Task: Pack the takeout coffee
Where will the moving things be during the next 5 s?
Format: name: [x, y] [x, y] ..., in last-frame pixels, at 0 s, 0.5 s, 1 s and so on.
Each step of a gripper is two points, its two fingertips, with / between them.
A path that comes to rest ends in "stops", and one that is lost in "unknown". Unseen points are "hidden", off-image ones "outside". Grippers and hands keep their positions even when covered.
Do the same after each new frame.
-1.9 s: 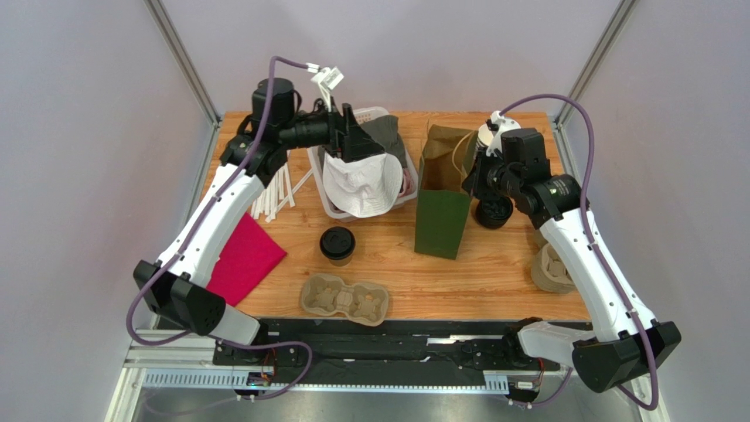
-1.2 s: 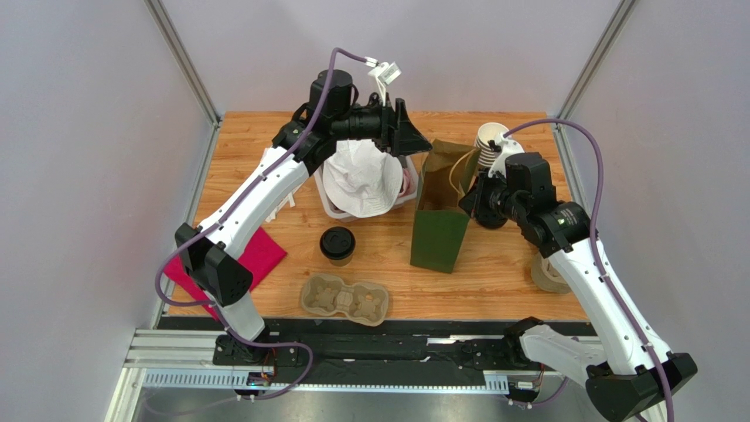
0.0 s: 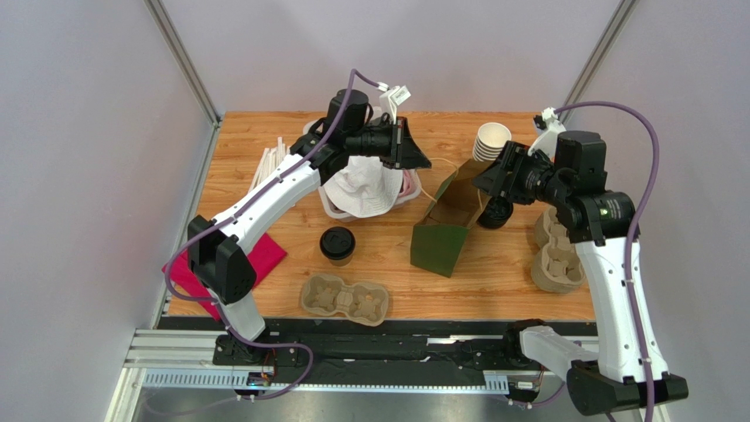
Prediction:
green paper bag: [448, 219] [449, 220] [453, 229] [451, 229] [447, 229] [446, 231] [443, 235] [429, 236] stops
robot's left gripper: [432, 165]/[432, 165] [424, 164]/[424, 164] [410, 168]/[410, 168] [401, 170]/[401, 170] [397, 171]/[397, 171] [400, 169]/[400, 169] [404, 175]/[404, 175] [393, 176]/[393, 176] [397, 179]/[397, 179] [385, 167]/[385, 167] [390, 175]/[390, 175]
robot's right gripper: [474, 180]/[492, 185] [487, 183]/[487, 183] [510, 202]/[510, 202] [504, 204]/[504, 204] [495, 203]/[512, 200] [488, 183]/[503, 191] [484, 170]/[488, 176] [485, 177]/[491, 184] [478, 180]/[488, 194] [494, 157]/[511, 175] [470, 179]/[484, 196]

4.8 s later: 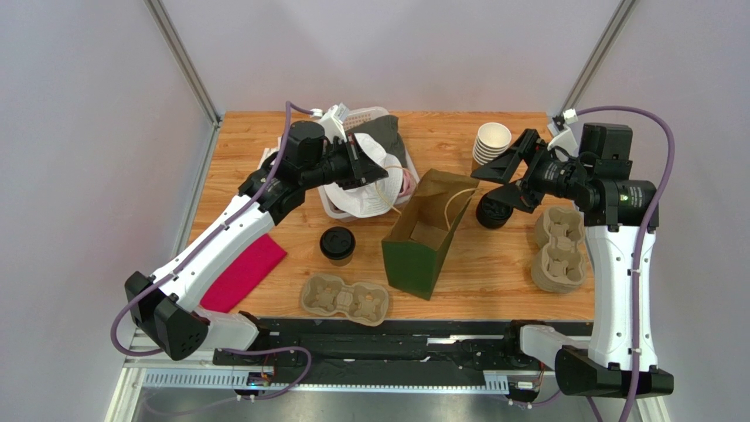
green paper bag: [427, 233] [429, 233] [428, 232] [431, 232] [434, 233] [432, 230] [440, 223] stops
robot's left gripper: [387, 173]/[387, 173] [391, 174]/[391, 174] [382, 183]/[382, 183] [383, 194]/[383, 194] [394, 211]/[394, 211] [403, 225]/[403, 225] [398, 214]/[405, 213] [387, 200]/[410, 202] [310, 212]/[332, 213] [294, 284]/[315, 276] [297, 294]/[319, 284]
robot's right gripper: [474, 173]/[489, 192] [474, 185]/[475, 185] [491, 196]/[491, 196] [490, 221]/[490, 221] [478, 226]/[478, 226] [468, 225]/[468, 225] [478, 208]/[480, 207] [478, 203]/[505, 192] [480, 197]/[512, 182] stops

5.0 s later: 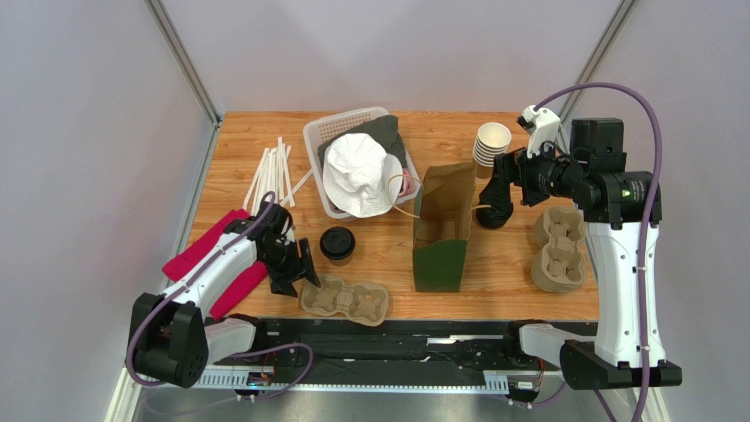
brown pulp cup carrier: [345, 300] [349, 299] [345, 284] [334, 243] [353, 229] [362, 229] [362, 219] [361, 219] [362, 220] [364, 228] [365, 220]
robot's left gripper: [297, 294]/[319, 285] [305, 288]/[319, 283] [315, 274]/[315, 274] [302, 232]/[302, 232] [315, 215]/[315, 215] [317, 215]/[317, 215] [310, 199]/[318, 216] [309, 201]/[316, 216] [314, 197]/[317, 205] [319, 200]/[319, 200] [318, 194]/[318, 194]
robot's right gripper: [482, 196]/[515, 182] [483, 190]/[516, 176] [484, 189]/[517, 173] [444, 194]/[466, 171] [379, 235]/[388, 197] [372, 232]/[373, 218] [371, 225]/[372, 224] [370, 229]/[370, 228] [371, 231]/[371, 230] [370, 235]/[374, 215] [392, 212]/[406, 180]

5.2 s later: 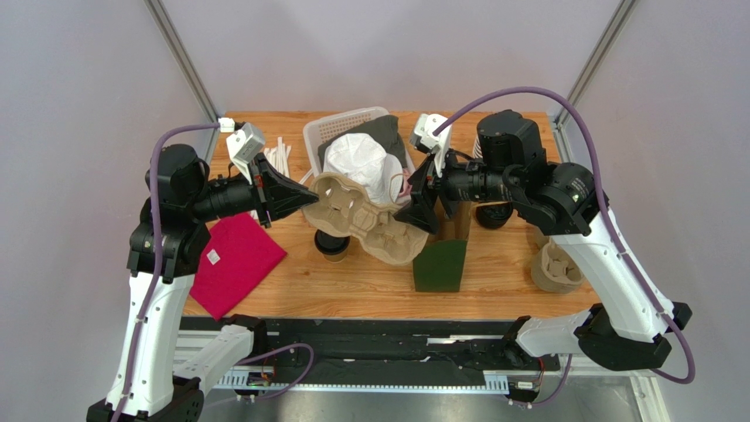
green paper bag: [443, 227] [443, 227] [443, 227] [443, 227] [443, 227] [443, 227] [443, 227] [443, 227] [442, 225] [425, 228] [420, 229]
brown pulp cup carrier: [366, 218] [364, 206] [359, 197] [365, 189] [367, 184] [358, 193] [361, 188] [363, 188] [360, 184] [372, 184] [386, 184]
robot's left gripper: [318, 194]/[318, 194] [318, 191]/[318, 191] [315, 185]/[315, 185] [311, 182]/[311, 182] [319, 179]/[319, 179] [307, 177]/[307, 177] [309, 174]/[309, 174] [313, 171]/[313, 171] [313, 167]/[313, 167] [338, 168]/[338, 168] [351, 171]/[351, 171]
robot's right gripper: [395, 215]/[408, 182] [395, 200]/[401, 188] [392, 186]/[393, 185] [405, 172]/[432, 133] [427, 164]/[443, 136] [431, 184]/[443, 151] [451, 147]/[472, 117] [451, 164]/[464, 138] [454, 169]/[459, 155] [440, 169]/[440, 169] [441, 170]/[441, 170]

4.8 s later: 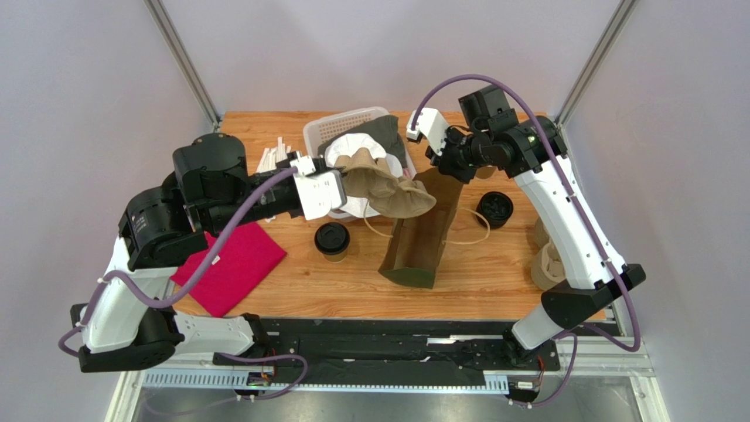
green paper bag: [421, 229] [417, 229] [416, 231] [409, 245] [404, 258] [407, 270] stops
brown pulp cup carrier: [382, 184] [396, 183] [406, 212] [408, 233] hidden [407, 268] [405, 270] [405, 274] [405, 280] [403, 284] [403, 287]
robot's left gripper: [347, 171]/[347, 171] [368, 175]/[368, 175] [390, 205]/[390, 205] [403, 227]/[403, 227] [409, 239]/[409, 239] [407, 253]/[407, 253] [407, 255]/[407, 255] [406, 258]/[406, 258] [408, 258]/[408, 258] [406, 263]/[406, 263] [407, 270]/[407, 270]
robot's right gripper: [443, 171]/[443, 171] [438, 170]/[438, 170] [430, 173]/[430, 173] [422, 189]/[422, 189] [423, 199]/[423, 199] [421, 212]/[421, 212] [418, 215]/[418, 215] [416, 217]/[416, 217] [418, 221]/[418, 221] [422, 215]/[422, 215] [422, 215]/[422, 215]

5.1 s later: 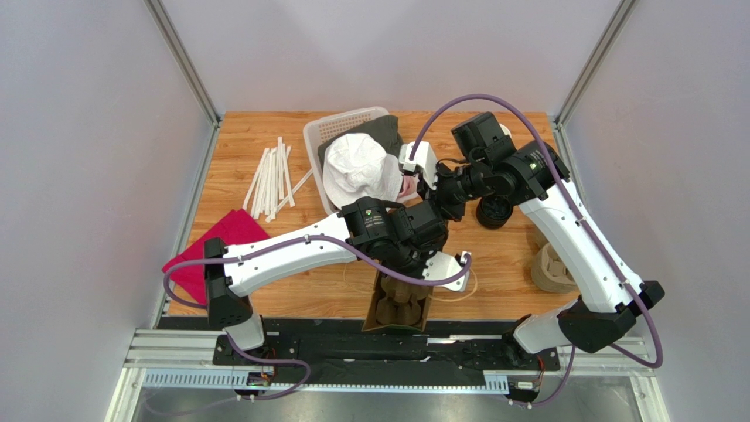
robot's left gripper: [407, 270]/[407, 270] [410, 258]/[405, 275] [414, 244]/[409, 266] [416, 239]/[413, 261] [398, 229]/[399, 260] [311, 159]/[337, 182] [314, 217]/[335, 234] [322, 222]/[340, 240] [324, 223]/[342, 242] [329, 215]/[329, 244] [341, 215]/[327, 240]

